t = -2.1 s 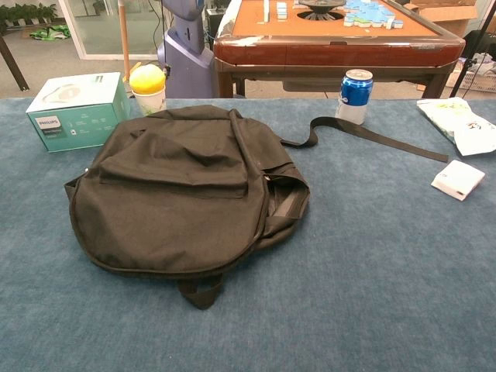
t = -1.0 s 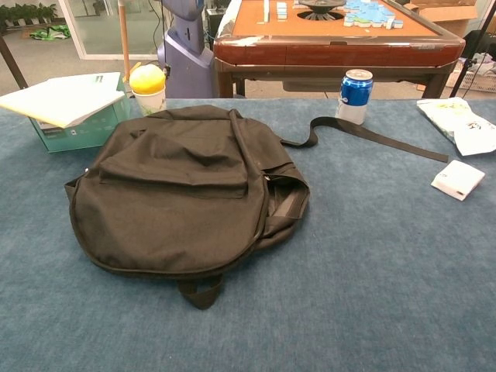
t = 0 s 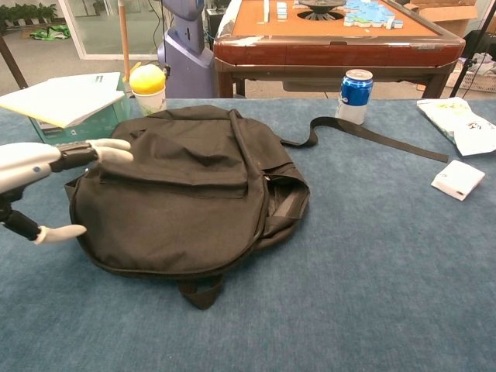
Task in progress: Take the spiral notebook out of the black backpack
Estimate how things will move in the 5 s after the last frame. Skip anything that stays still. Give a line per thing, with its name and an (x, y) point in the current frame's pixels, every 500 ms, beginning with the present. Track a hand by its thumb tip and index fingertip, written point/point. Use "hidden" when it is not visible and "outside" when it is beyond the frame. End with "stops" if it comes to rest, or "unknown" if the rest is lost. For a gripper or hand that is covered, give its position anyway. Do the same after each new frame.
black backpack: (187, 194) (187, 194) (187, 194) (187, 188) (188, 182) (192, 166) (195, 157) (193, 155) stops
left robot hand: (84, 229)/(132, 158) (110, 247)/(167, 184) (121, 243)/(169, 187) (131, 204)/(152, 189) (139, 153)/(153, 132) (158, 97)/(167, 79) (166, 80)/(175, 62) (158, 80)/(168, 64) (155, 82)/(165, 66) stops
right robot hand: outside outside outside outside outside outside (377, 203)/(315, 157) (303, 219)/(255, 180) (277, 225)/(236, 182) (261, 233)/(221, 187) (250, 237)/(209, 189)

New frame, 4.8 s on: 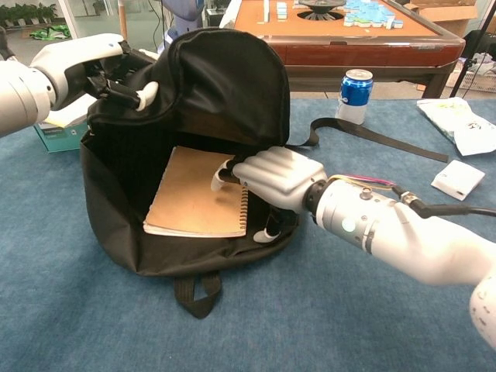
black backpack: (191, 157) (190, 157) (188, 156) (187, 155) (187, 153) (190, 158) (187, 197) stops
brown spiral notebook: (201, 192) (200, 192) (196, 187) (193, 182) (196, 175) (221, 159) (308, 93) (352, 137) (361, 169) (356, 168) (342, 170)
left robot hand: (155, 84)/(164, 67) (151, 84)/(161, 67) (147, 83)/(157, 66) (143, 81)/(153, 65) (139, 78)/(150, 62) (141, 85)/(150, 69) (158, 120)/(177, 91) (139, 124)/(160, 77) (122, 128)/(143, 72) (102, 127)/(122, 68) (48, 124)/(66, 63)
right robot hand: (255, 237)/(214, 189) (243, 236)/(203, 188) (228, 226)/(193, 186) (215, 210)/(202, 196) (216, 189)/(208, 181) (262, 138)/(253, 126) (394, 26)/(387, 4) (420, 72)/(408, 54) (403, 106)/(392, 89) (385, 101)/(367, 81) outside

